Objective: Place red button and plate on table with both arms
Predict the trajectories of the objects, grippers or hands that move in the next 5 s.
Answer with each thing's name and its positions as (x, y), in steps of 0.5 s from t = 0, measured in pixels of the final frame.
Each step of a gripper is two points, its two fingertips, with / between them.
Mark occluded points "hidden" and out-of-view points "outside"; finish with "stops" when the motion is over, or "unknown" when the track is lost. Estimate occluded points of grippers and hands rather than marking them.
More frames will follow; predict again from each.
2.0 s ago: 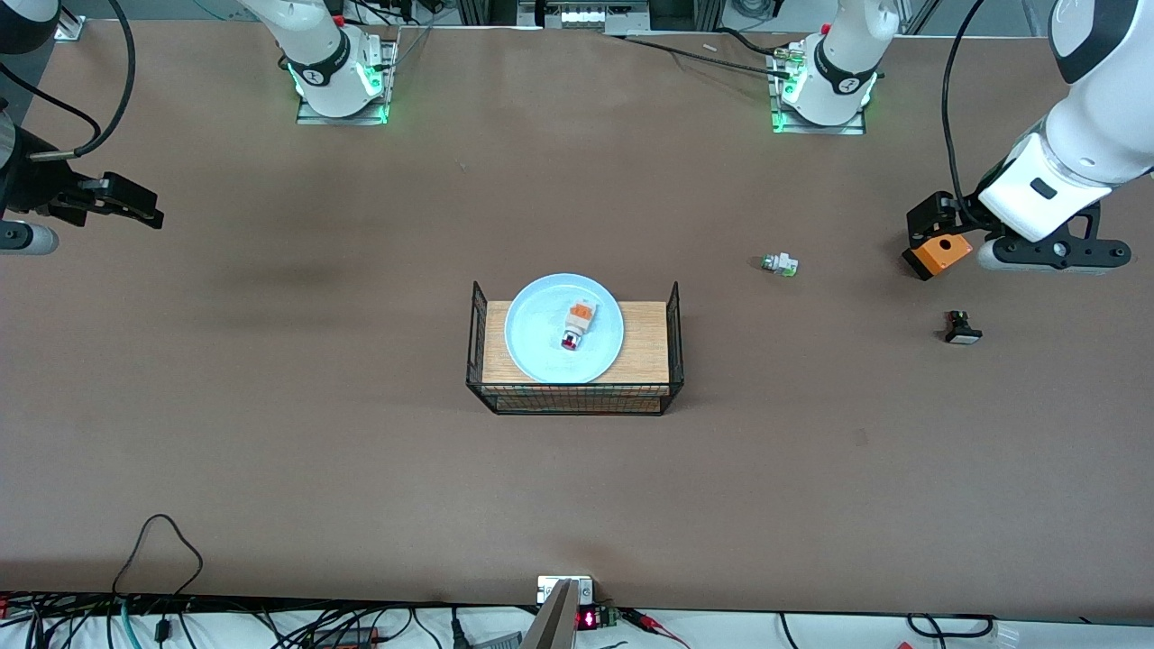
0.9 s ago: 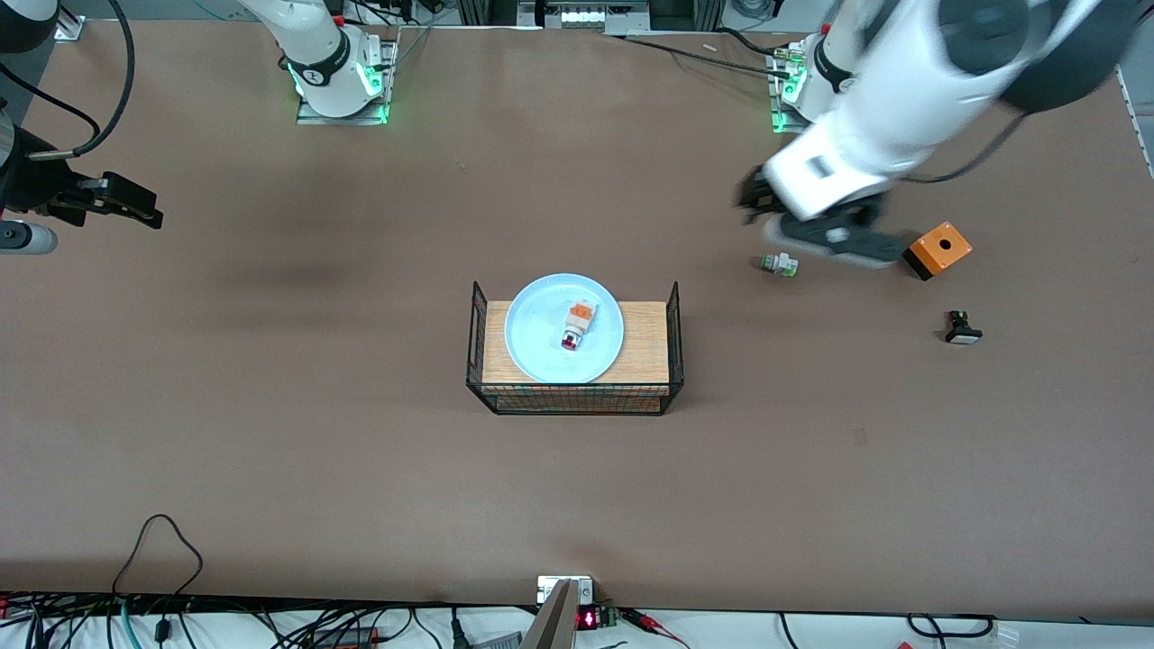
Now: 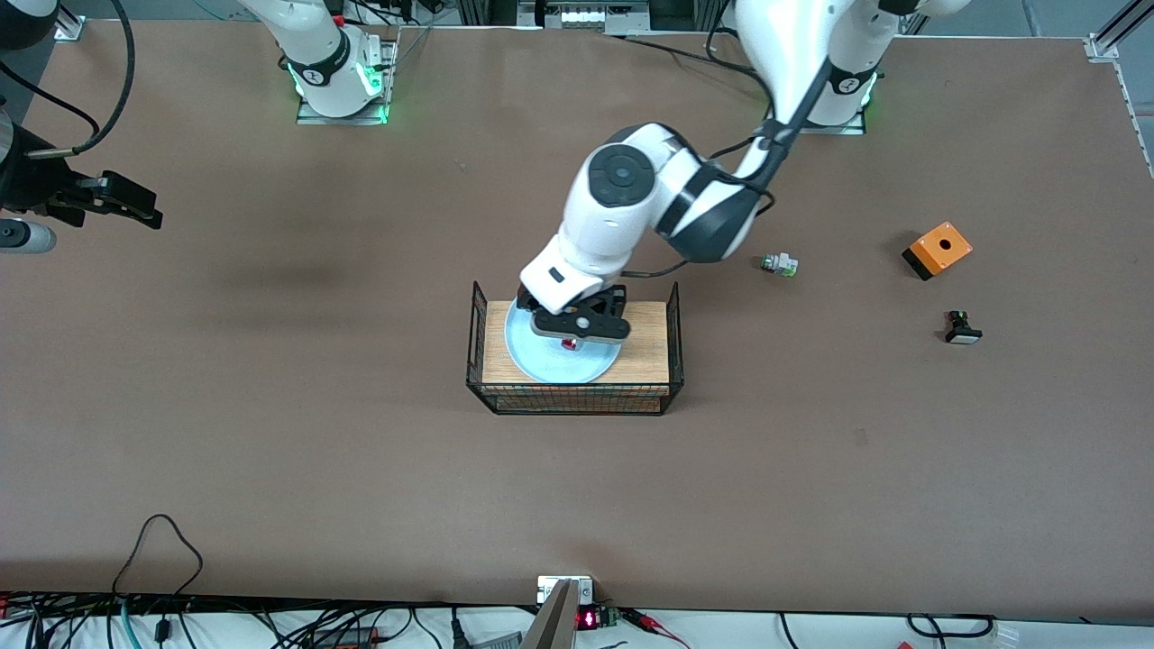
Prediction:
red push button: (577, 324) (573, 321) (576, 321) (578, 321) (584, 305) hidden (870, 342) (857, 336) stops
robot's left gripper: (534, 316)/(590, 322) (538, 318)/(590, 327) (543, 319)/(594, 327) (564, 323)/(584, 326) (596, 288)/(618, 289) (765, 301)/(787, 307) (859, 344)/(878, 350) (848, 337)/(871, 345) (842, 326)/(890, 345) (870, 300)/(930, 324) (918, 250)/(988, 270)
robot's right gripper: (85, 220)/(156, 223) (84, 222)/(156, 224) (92, 228)/(162, 230) (95, 229)/(165, 231) (112, 225)/(177, 234) (322, 182)/(369, 219) (468, 213)/(504, 256) (504, 256)/(534, 300) (506, 274)/(535, 316) (514, 284)/(538, 318) (524, 301)/(531, 310)

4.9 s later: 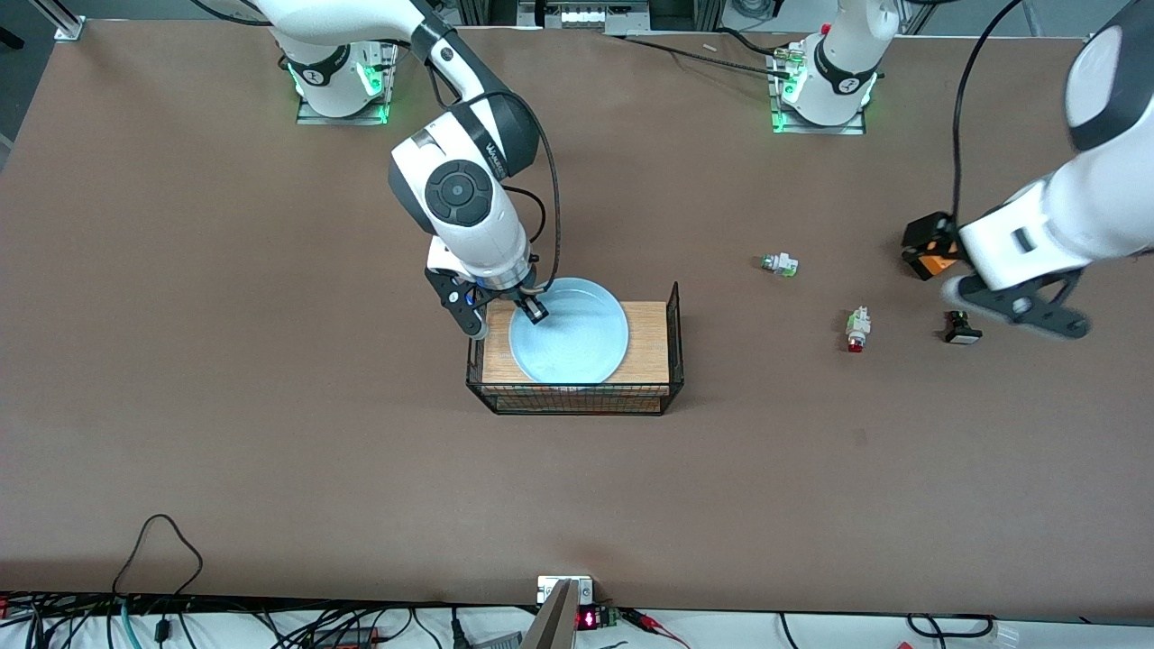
light blue plate: (570, 334) (574, 335) (578, 314) (530, 295) (413, 306) (314, 317) (305, 314) (310, 308) stops
robot's left gripper: (907, 256)/(975, 281) (918, 241)/(989, 248) (917, 240)/(988, 249) stops
robot's right gripper: (522, 297)/(533, 313) (533, 300)/(534, 301) (548, 273)/(549, 274) (492, 246)/(493, 247) (360, 268)/(361, 269) (237, 290)/(238, 291) (247, 308)/(249, 308) (256, 305)/(258, 305) (252, 302)/(264, 300) (225, 310)/(271, 310) (202, 295)/(257, 299)

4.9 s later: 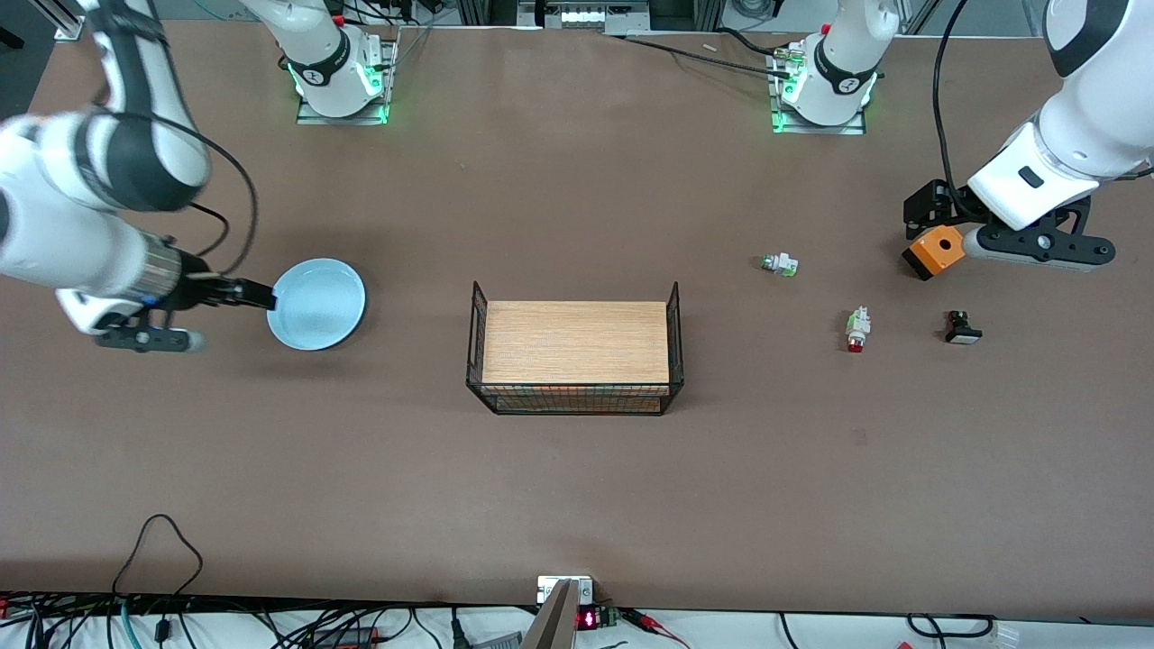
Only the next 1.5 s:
robot's right gripper: (218, 301)/(271, 304) (138, 273)/(201, 278) (50, 255)/(120, 265) (67, 241)/(136, 249)

